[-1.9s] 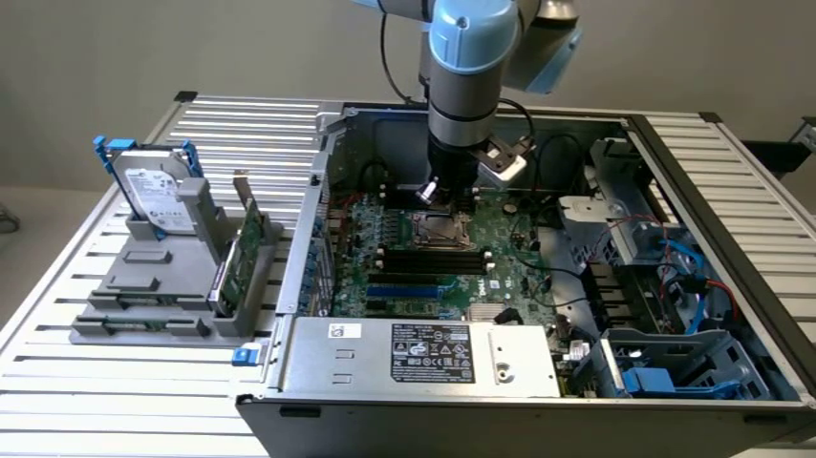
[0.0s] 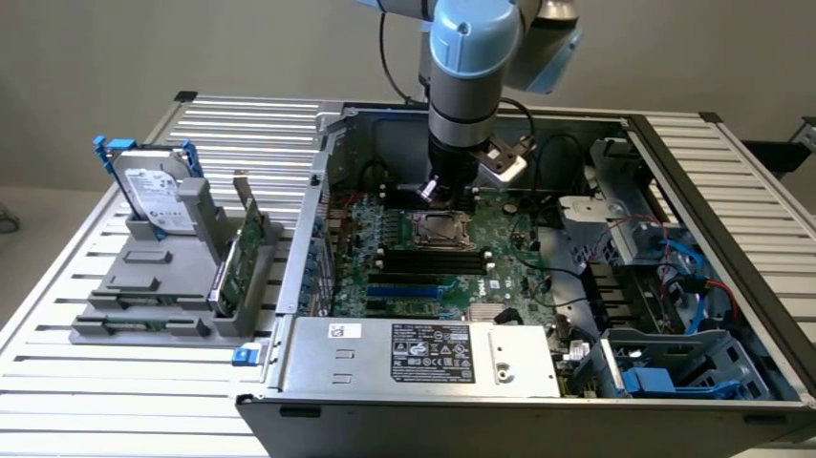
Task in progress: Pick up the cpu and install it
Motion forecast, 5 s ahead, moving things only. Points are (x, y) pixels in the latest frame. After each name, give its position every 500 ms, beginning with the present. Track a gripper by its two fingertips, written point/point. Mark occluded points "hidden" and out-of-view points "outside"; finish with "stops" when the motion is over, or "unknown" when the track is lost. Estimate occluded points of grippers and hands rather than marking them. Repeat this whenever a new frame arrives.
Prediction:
gripper: (450, 206)/(450, 205) (451, 200)/(451, 200) (450, 197)/(451, 197) (450, 197)/(450, 196) (450, 199)/(450, 198) (451, 200)/(451, 200) (451, 204)/(451, 204) (449, 208)/(449, 208) (444, 214)/(444, 213) (436, 219)/(437, 219) (429, 222)/(429, 222)

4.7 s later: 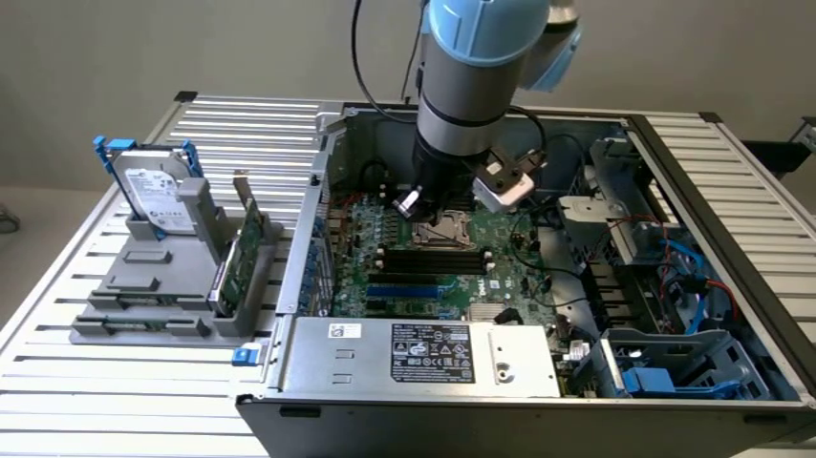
gripper: (433, 221)/(433, 220) (426, 223)/(427, 223) (421, 225)/(421, 225) (415, 230)/(415, 230) (412, 233)/(412, 233) stops

